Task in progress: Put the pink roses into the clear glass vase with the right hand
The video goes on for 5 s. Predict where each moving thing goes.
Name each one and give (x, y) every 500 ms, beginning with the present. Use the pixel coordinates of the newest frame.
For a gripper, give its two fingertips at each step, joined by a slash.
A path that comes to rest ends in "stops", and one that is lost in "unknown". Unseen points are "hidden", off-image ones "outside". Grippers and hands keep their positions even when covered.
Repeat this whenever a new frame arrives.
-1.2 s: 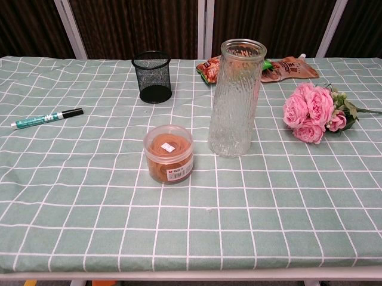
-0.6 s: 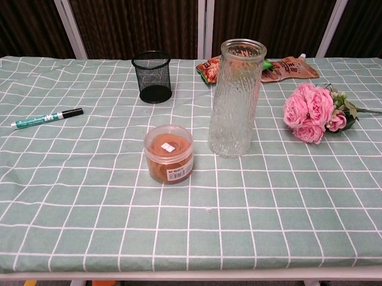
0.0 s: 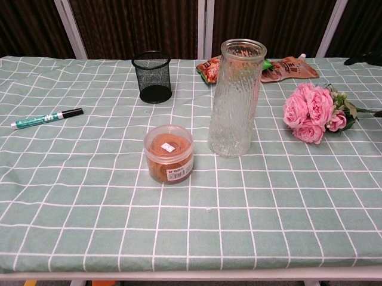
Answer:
pink rose bouquet: (325, 113) (325, 113) (324, 112) (334, 108) hidden hidden hidden hidden (253, 7) (248, 23) (254, 26)
right gripper: (344, 63)/(374, 114) (306, 77)/(338, 124) (294, 86)/(325, 130) (313, 87)/(328, 122) outside outside outside outside outside (247, 0)/(244, 6) outside

